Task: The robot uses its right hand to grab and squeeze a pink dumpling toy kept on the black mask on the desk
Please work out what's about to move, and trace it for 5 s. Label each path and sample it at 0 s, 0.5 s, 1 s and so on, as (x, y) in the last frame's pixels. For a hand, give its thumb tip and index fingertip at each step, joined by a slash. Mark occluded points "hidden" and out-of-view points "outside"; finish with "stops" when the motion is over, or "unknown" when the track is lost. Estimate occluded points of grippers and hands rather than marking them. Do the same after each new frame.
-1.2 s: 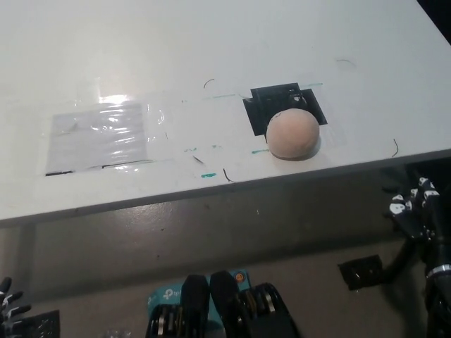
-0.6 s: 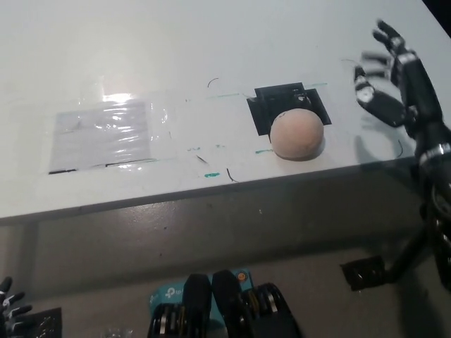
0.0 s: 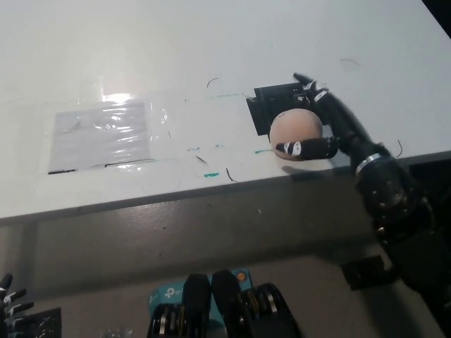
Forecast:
pink dumpling toy: (296, 134) (297, 130) (294, 125) (277, 113) (284, 101) (284, 115) (286, 115) (289, 95) (295, 101) (301, 132) (302, 132)
left hand: (9, 276)/(25, 292) (10, 275)/(25, 290) (11, 275)/(26, 290) (9, 275)/(27, 293) (9, 275)/(26, 292) (8, 271)/(25, 287) (8, 270)/(23, 285) (7, 269)/(22, 284) (6, 266)/(22, 281) (4, 261)/(22, 277) (1, 260)/(20, 276)
right hand: (277, 147)/(295, 75) (278, 154)/(292, 96) (282, 138)/(290, 98) (263, 126)/(282, 94) (268, 115)/(280, 79) (268, 129)/(283, 86) (269, 131)/(287, 79) (272, 113)/(292, 54) (275, 121)/(295, 60) (278, 150)/(295, 91) (279, 132)/(300, 65)

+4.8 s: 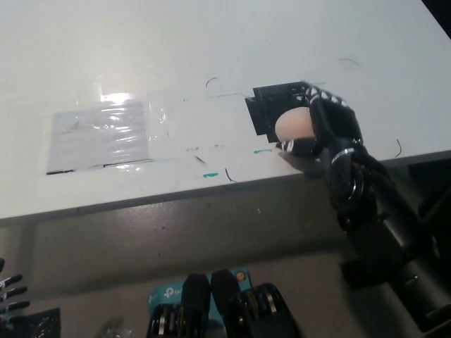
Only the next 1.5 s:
right hand: (277, 146)/(297, 84) (281, 111)/(305, 35) (371, 156)/(376, 130) (392, 202)/(399, 184)

